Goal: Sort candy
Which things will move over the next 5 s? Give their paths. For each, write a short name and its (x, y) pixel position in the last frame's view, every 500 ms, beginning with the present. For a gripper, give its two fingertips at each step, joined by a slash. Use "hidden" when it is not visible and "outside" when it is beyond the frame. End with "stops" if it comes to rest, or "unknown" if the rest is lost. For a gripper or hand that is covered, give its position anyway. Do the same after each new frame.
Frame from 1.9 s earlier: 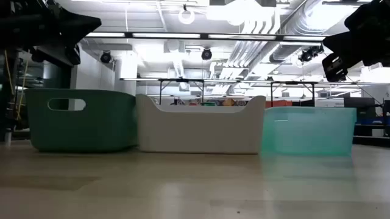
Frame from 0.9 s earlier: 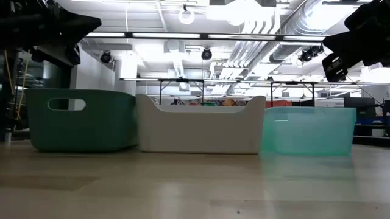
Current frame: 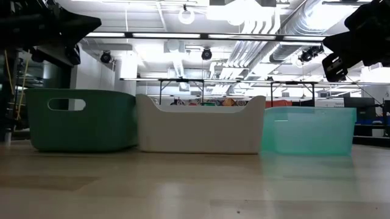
robot's right gripper: (325, 44)/(325, 44) (325, 44)/(324, 44) (308, 20)/(307, 20) (351, 39)/(347, 50) outside outside outside outside (216, 18)/(216, 19) (202, 46)/(201, 56) (270, 50)/(263, 63)

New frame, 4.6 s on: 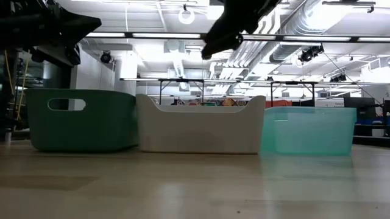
orange candy packet: hidden hidden hidden hidden hidden hidden hidden (133, 58) (193, 34) hidden hidden
robot's left gripper: (101, 23)/(101, 23) (101, 21)/(101, 21) (110, 4)/(110, 1) (109, 85)/(117, 84) (100, 118)/(109, 119) (97, 132)/(103, 135) (98, 118)/(98, 118) (129, 46)/(129, 46) (183, 31)/(183, 31) (194, 42)/(195, 34) (172, 19)/(176, 5)
robot's right gripper: (209, 43)/(207, 54) (280, 51)/(275, 63) (253, 38)/(261, 50) (252, 63)/(260, 68) (255, 66)/(260, 71) (255, 66)/(260, 71) (254, 65)/(260, 71) (236, 33)/(240, 48) (240, 1)/(243, 22) outside/(260, 12) (274, 41)/(283, 52)

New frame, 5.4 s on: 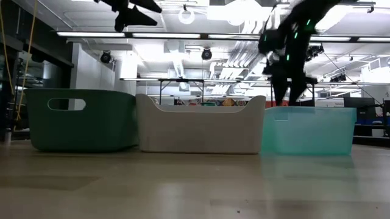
robot's left gripper: (156, 24)/(160, 13) (152, 30)/(156, 22) (156, 10)/(158, 0) outside outside outside outside outside outside outside outside
robot's right gripper: (279, 108)/(291, 109) (288, 141)/(300, 138) (278, 108)/(280, 108) (228, 47)/(229, 51) (216, 46)/(219, 62) outside/(242, 22) (238, 2)/(242, 27) (245, 10)/(248, 32) (253, 18)/(254, 38) (255, 11)/(256, 32) outside/(250, 11)

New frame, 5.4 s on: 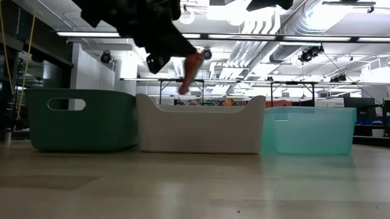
orange candy packet: hidden hidden hidden hidden hidden hidden hidden hidden (388, 35) (265, 42) hidden
robot's left gripper: (196, 54)/(196, 52) (189, 24)/(189, 4) (149, 13)/outside (144, 15)/outside (145, 16)/outside (145, 18)/outside (145, 18)/outside (145, 17)/outside outside (147, 0)/outside outside
robot's right gripper: outside/(248, 10) outside outside outside outside outside outside outside outside (252, 47)/(252, 47) (210, 65)/(216, 74)

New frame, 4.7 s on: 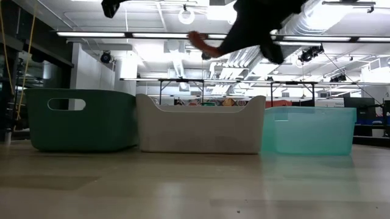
orange candy packet: hidden hidden hidden hidden hidden hidden hidden (233, 60) (223, 101) hidden hidden
robot's left gripper: outside outside (148, 4)/outside (166, 27)/(173, 13) (174, 45)/(181, 33) (172, 46)/(178, 35) (158, 19)/(163, 7) (159, 28)/(164, 17) (162, 25)/(166, 12) (166, 17)/(167, 2) outside
robot's right gripper: (219, 53)/(219, 53) (206, 55)/(216, 74) (239, 63)/(256, 69) (277, 107)/(294, 106) (290, 123)/(306, 124) (292, 129)/(301, 129) (283, 103)/(283, 103) (239, 57)/(239, 57) (228, 67)/(230, 74) (222, 35)/(226, 55) (270, 10)/(265, 27)

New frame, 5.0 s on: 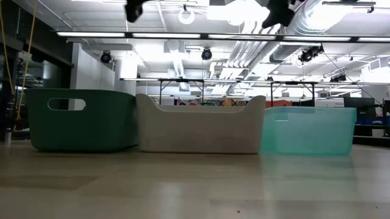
orange candy packet: hidden hidden hidden hidden hidden (180, 4) (198, 65) (205, 72) hidden hidden hidden
robot's left gripper: outside outside outside outside outside outside (202, 70)/(203, 68) (199, 45)/(205, 27) outside outside outside
robot's right gripper: (270, 10)/(265, 27) outside/(267, 16) (261, 1)/(265, 22) (261, 15)/(265, 33) (268, 18)/(268, 35) outside/(280, 9) outside/(281, 9) stops

